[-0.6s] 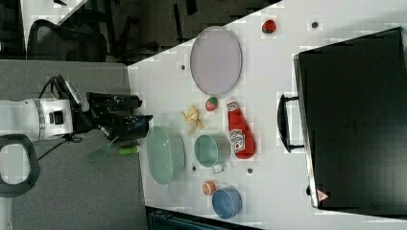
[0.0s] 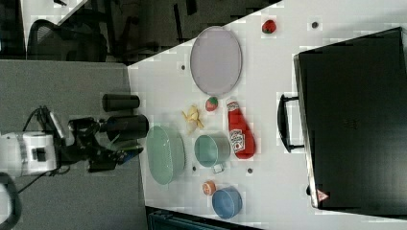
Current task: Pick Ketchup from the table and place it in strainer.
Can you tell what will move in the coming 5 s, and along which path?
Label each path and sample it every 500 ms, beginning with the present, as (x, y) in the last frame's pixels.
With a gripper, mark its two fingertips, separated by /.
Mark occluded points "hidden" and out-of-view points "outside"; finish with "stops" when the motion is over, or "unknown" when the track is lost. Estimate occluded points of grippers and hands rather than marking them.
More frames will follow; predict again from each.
red ketchup bottle: (240, 131) (240, 131) (240, 131) (240, 131) (240, 131) (239, 129) (232, 128) (200, 135) (169, 142) (143, 150) (146, 156)
black two-finger robot gripper: (123, 126)/(142, 149) (163, 131)/(176, 144) (202, 136)/(210, 139) (221, 135)/(228, 134) (236, 134)/(244, 136) (240, 132)/(246, 134) (233, 132)/(238, 134) (202, 140)/(207, 142) (171, 148)/(176, 149) (145, 156)/(150, 157) (146, 163)/(150, 164)

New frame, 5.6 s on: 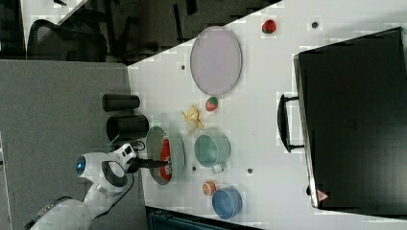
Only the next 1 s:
black two-finger robot gripper: (163, 163)/(168, 163) (138, 149)/(147, 157) (113, 135)/(127, 152)

